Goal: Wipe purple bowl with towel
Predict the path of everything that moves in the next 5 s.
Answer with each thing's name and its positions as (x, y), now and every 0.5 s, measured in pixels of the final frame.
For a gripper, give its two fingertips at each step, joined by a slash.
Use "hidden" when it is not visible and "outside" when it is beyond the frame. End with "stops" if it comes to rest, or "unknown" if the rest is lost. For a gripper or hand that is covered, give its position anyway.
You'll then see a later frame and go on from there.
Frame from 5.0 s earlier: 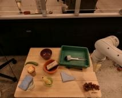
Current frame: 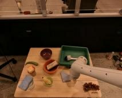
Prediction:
robot's right gripper: (72, 85)/(69, 72) (71, 85)/(69, 72) (71, 85)/(69, 73) (71, 85)/(69, 73) (72, 86)/(70, 73) (72, 85)/(70, 74) (71, 83)/(70, 75) (72, 83)/(70, 76) (71, 81)/(71, 77) (72, 80)/(72, 77) (72, 76)/(72, 76)

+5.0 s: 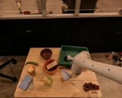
gray-blue triangular folded towel: (66, 75) (64, 73) (62, 71) (60, 69) (58, 66) (56, 64) (54, 62) (52, 60) (50, 58) (48, 55) (46, 53)
robot's right gripper: (72, 76)/(72, 76) (70, 74)/(70, 73) (66, 71)/(66, 70) (63, 68)/(63, 67) (60, 65)/(60, 64) (57, 61)/(57, 61) (55, 59)/(55, 59) (54, 58)/(54, 57) (53, 56)/(53, 55) (52, 54)/(52, 54) (51, 54)/(51, 53)

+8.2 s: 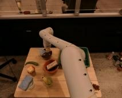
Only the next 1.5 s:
gray-blue triangular folded towel: (43, 51) (43, 52) (44, 53) (47, 52)
robot's right gripper: (47, 52)/(47, 51) (47, 52)/(47, 51) (48, 53)/(48, 52) (52, 52)/(51, 51)

